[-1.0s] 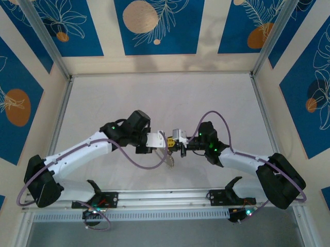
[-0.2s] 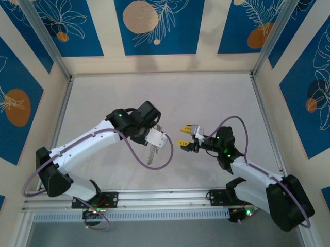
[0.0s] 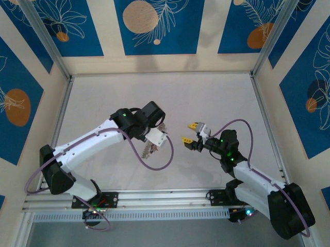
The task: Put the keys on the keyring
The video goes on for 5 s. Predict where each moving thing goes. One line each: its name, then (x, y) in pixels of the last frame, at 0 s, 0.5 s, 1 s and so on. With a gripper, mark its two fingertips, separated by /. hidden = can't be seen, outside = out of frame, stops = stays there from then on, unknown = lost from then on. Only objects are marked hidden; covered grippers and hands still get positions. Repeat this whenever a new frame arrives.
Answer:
large metal keyring disc: (154, 140) (162, 131) (170, 129) (174, 134) (174, 135) (172, 134) (167, 134) (161, 130) stops
key with green tag: hidden hidden (181, 136) (186, 145) (186, 145) (187, 138) (182, 129) (178, 125) stops
key with red tag: (155, 148) hidden hidden (169, 138) (171, 139) hidden (164, 132) (159, 129) stops
key with black tag: hidden hidden hidden hidden hidden hidden (157, 133) (151, 131) stops
robot's left gripper: (148, 127)/(148, 127) (150, 113)/(150, 113) (162, 109)/(161, 109) (172, 121)/(171, 121) (171, 127)/(171, 128) (165, 123)/(165, 124) (157, 118)/(157, 118) (146, 117)/(146, 117) (141, 108)/(140, 111) (128, 104)/(131, 111) (104, 119)/(121, 127)
robot's right gripper: (182, 136)/(188, 126) (192, 132)/(207, 120) (205, 131)/(223, 126) (208, 129)/(227, 125) (210, 128)/(229, 124) (208, 130)/(226, 125) (207, 131)/(225, 126) (206, 132)/(224, 127) (205, 134)/(222, 128) (202, 130)/(220, 124) (200, 123)/(217, 118)

